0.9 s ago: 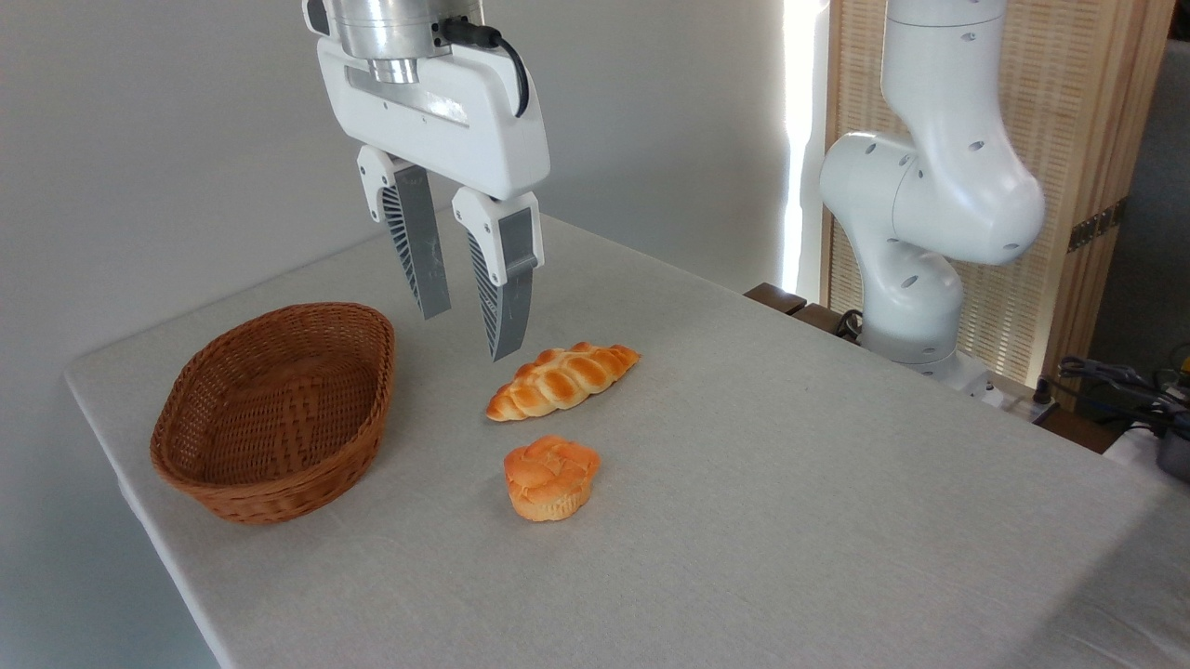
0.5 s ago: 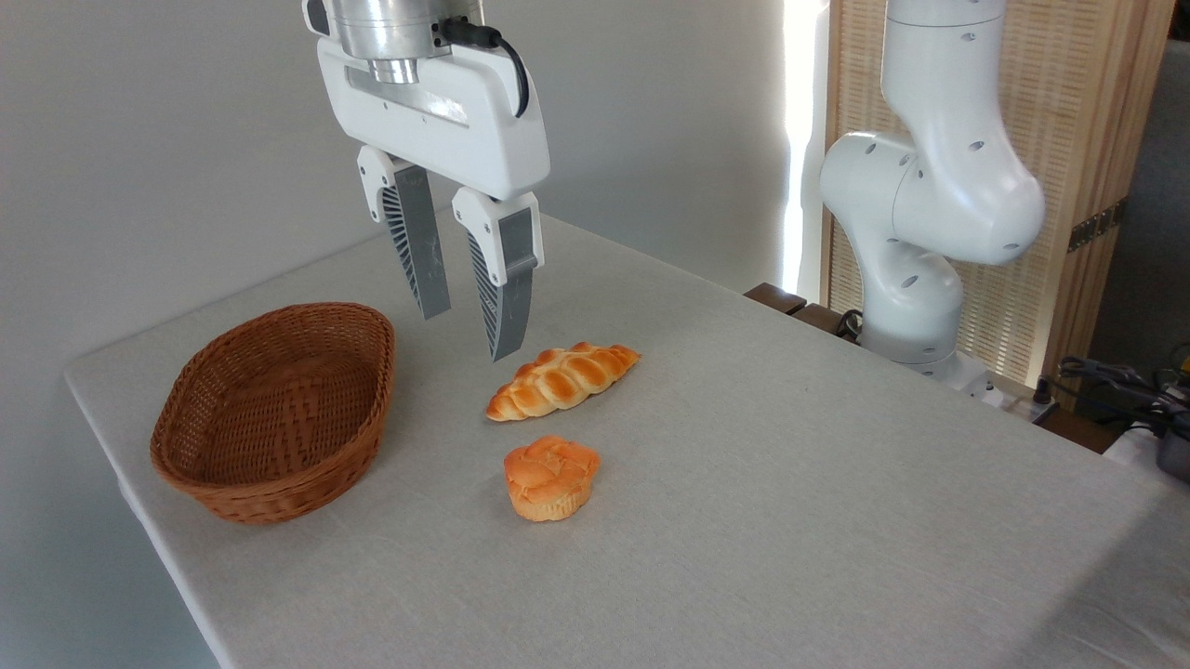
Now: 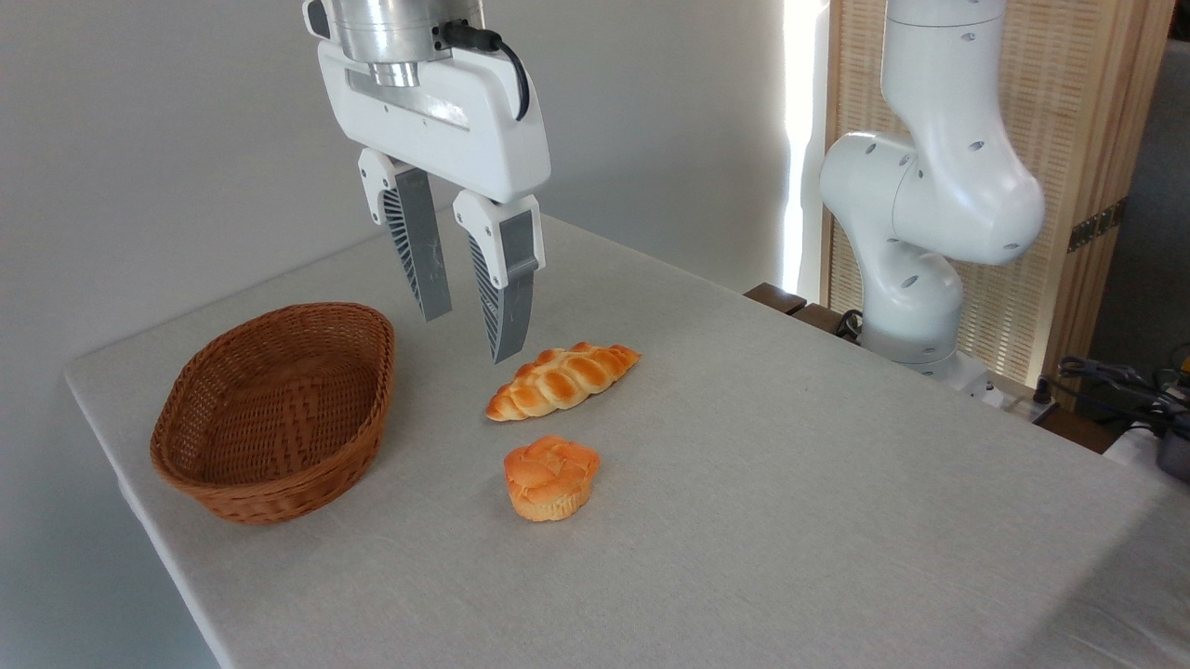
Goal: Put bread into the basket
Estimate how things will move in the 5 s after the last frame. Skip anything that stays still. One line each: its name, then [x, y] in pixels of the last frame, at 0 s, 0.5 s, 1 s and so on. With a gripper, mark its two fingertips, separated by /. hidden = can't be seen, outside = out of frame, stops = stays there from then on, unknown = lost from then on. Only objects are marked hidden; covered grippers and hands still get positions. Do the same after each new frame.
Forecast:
orange muffin-shaped bread: [550, 478] [550, 478] [550, 478] [550, 478] [551, 479] [552, 480] [501, 469] [371, 438] [267, 417] [266, 436] [265, 454]
white gripper with gray fingers: [439, 316]/[508, 359] [443, 311]/[498, 352] [471, 343]/[522, 384] [522, 423]/[567, 462] [535, 444]/[577, 485] [539, 452]/[575, 486] [496, 450]/[519, 470] [374, 423]/[390, 441] [277, 406]/[286, 423] [275, 420]/[282, 443] [265, 404]/[280, 449]

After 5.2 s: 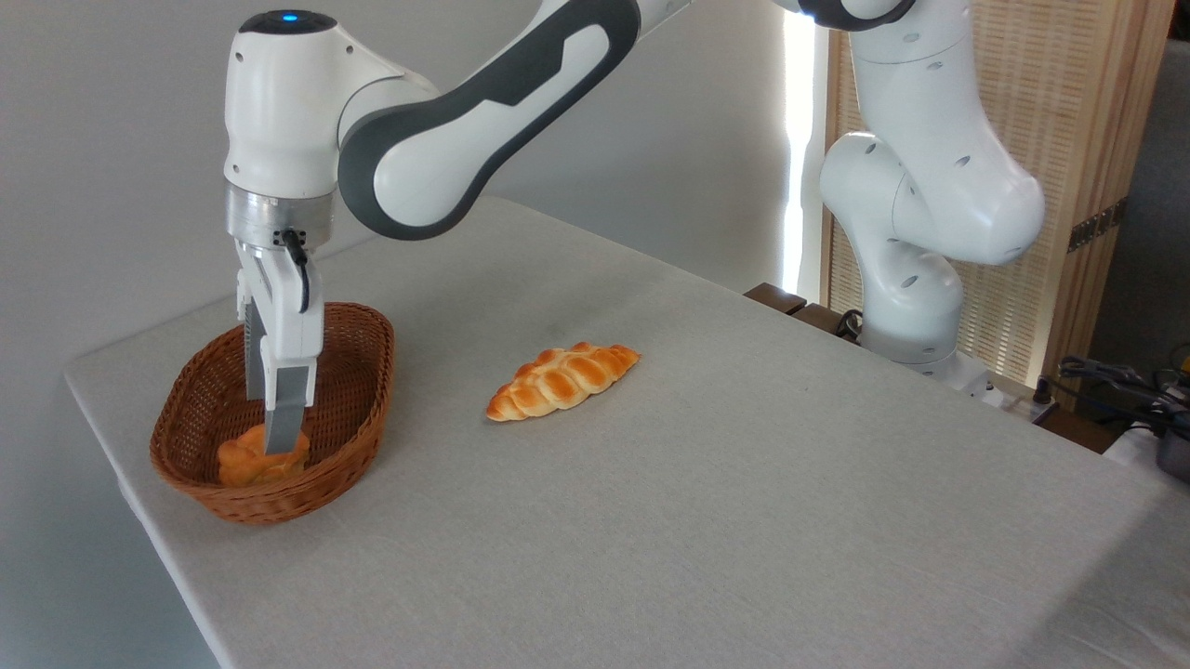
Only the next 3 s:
white gripper with gray fingers: [260, 398]/[279, 452] [335, 351]/[373, 400] [409, 305]/[467, 349] [424, 298]/[487, 342] [433, 303]/[500, 347] [437, 307]/[502, 351] [444, 314]/[509, 355]

